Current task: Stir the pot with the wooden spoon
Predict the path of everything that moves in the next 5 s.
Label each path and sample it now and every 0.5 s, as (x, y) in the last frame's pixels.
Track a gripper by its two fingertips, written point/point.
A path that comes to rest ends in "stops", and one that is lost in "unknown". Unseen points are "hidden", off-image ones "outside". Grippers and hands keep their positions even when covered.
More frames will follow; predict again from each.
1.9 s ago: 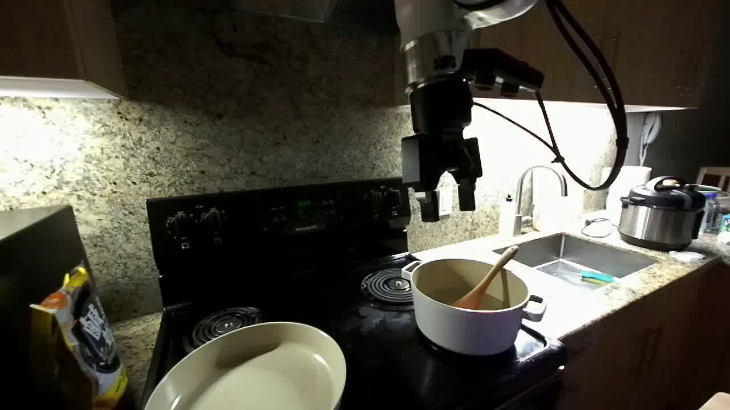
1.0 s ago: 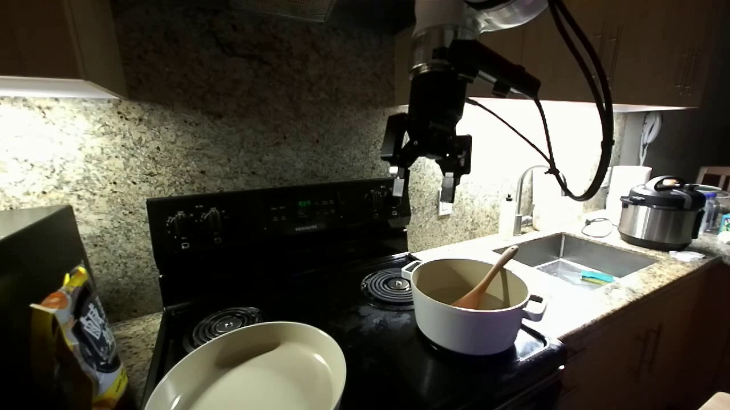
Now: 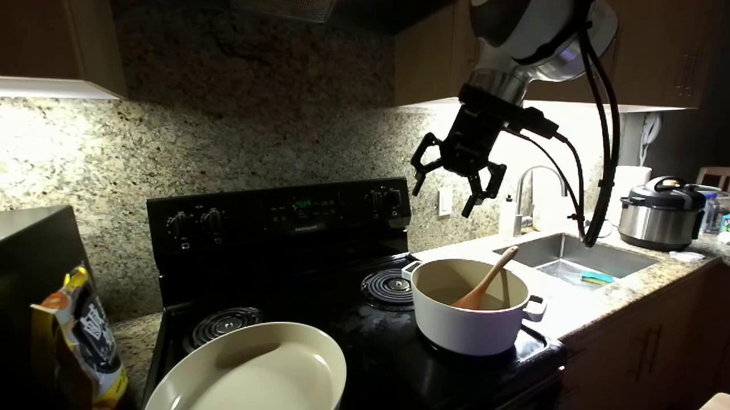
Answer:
gripper: (463, 216)/(418, 197) (465, 214)/(419, 197) (503, 228)/(458, 213) (537, 229)/(498, 209) (536, 227)/(499, 207) (527, 238)/(490, 222) (535, 261)/(497, 248) (529, 266)/(501, 259) (519, 265)/(509, 262) (525, 265)/(499, 259) (533, 264)/(497, 255)

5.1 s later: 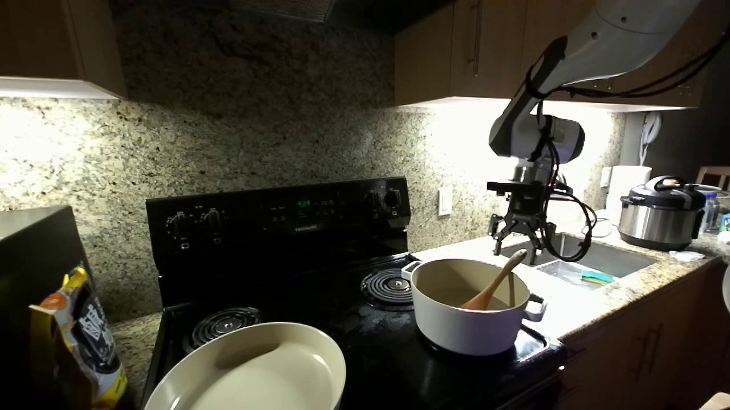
wooden spoon: (486, 294) (485, 294) (486, 290) (484, 284) (474, 279) (470, 277) (474, 275) (487, 274) (477, 260) (455, 247) (469, 242)
gripper: (532, 265)/(498, 256) (522, 269)/(505, 264) (520, 263)/(510, 260) (520, 254)/(510, 251) (510, 248)/(501, 245) (502, 248)/(493, 245) (511, 241)/(503, 238) (527, 235)/(517, 233) (513, 208)/(503, 205) (490, 196)/(481, 192) (506, 185)/(496, 181)

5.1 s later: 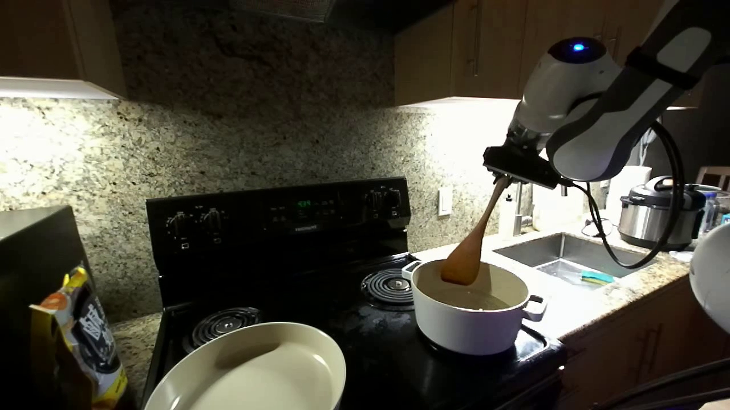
wooden spoon: (472, 241) (467, 262) (477, 256) (486, 270) (484, 289) (478, 288) (466, 280) (463, 280) stops
gripper: (506, 187)/(496, 183) (496, 204)/(486, 201) (506, 198)/(496, 195) (509, 213)/(499, 210) (497, 246)/(486, 244) (490, 247)/(480, 245) (482, 230)/(473, 228) (477, 231)/(468, 228) (477, 231)/(468, 228) (492, 214)/(482, 211) (492, 227)/(482, 226)

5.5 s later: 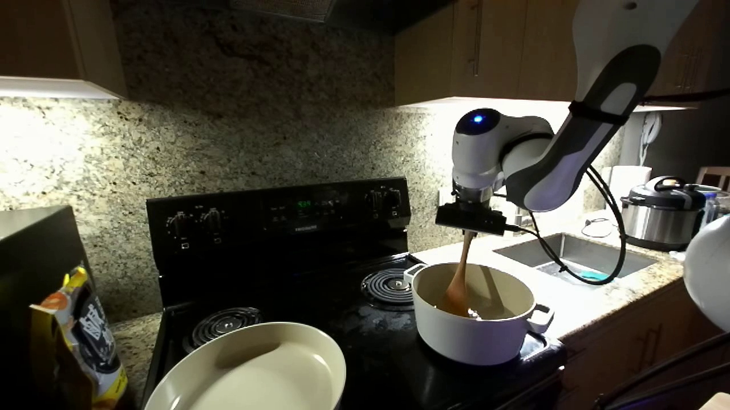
wooden spoon: (460, 281) (452, 275) (458, 276) (457, 277) (452, 274) (450, 263) (460, 273) (469, 278) (468, 279) (459, 279) (452, 279)
gripper: (475, 234)/(465, 232) (474, 220)/(465, 217) (484, 216)/(475, 214) (476, 222)/(467, 220) (469, 212)/(459, 210) (473, 193)/(464, 190) (481, 201)/(471, 199) (494, 208)/(484, 205) (484, 215)/(474, 213) (465, 218)/(455, 216) (464, 207)/(454, 206)

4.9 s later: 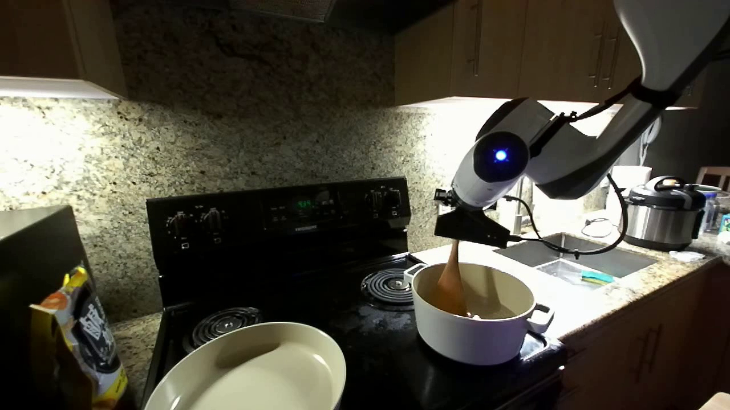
wooden spoon: (451, 279) (464, 277) (478, 287) (472, 293) (452, 288) (445, 277) (467, 282) (490, 288) (476, 290) (457, 290) (464, 287)
gripper: (463, 208)/(453, 206) (480, 206)/(470, 204) (494, 221)/(483, 219) (481, 229)/(471, 228) (451, 219)/(441, 217) (451, 209)/(441, 208) (479, 214)/(470, 213) (488, 226)/(478, 226) (471, 232)/(461, 231) (449, 227)/(439, 226) (451, 222)/(442, 220)

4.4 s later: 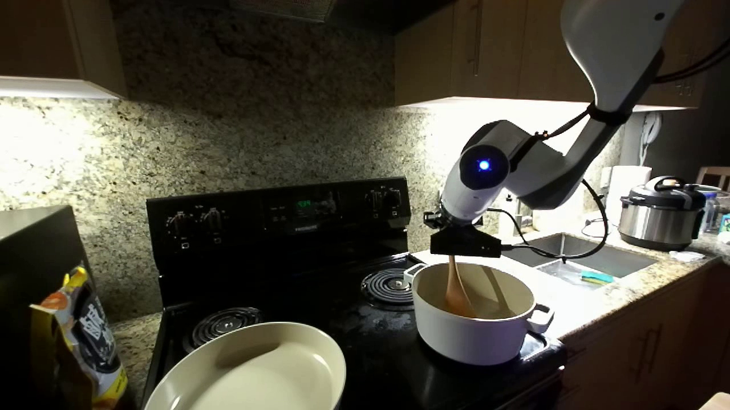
wooden spoon: (456, 290) (462, 288) (468, 286) (472, 283) (465, 283) (458, 282) (456, 282) (470, 285) (472, 292) (462, 292) (457, 287)
gripper: (451, 230)/(442, 229) (449, 222)/(440, 221) (466, 220)/(457, 219) (478, 227)/(468, 226) (470, 237)/(461, 236) (456, 228)/(446, 227) (460, 218)/(451, 217) (474, 223)/(465, 222) (472, 234)/(463, 233) (453, 232)/(444, 232) (453, 223)/(444, 222)

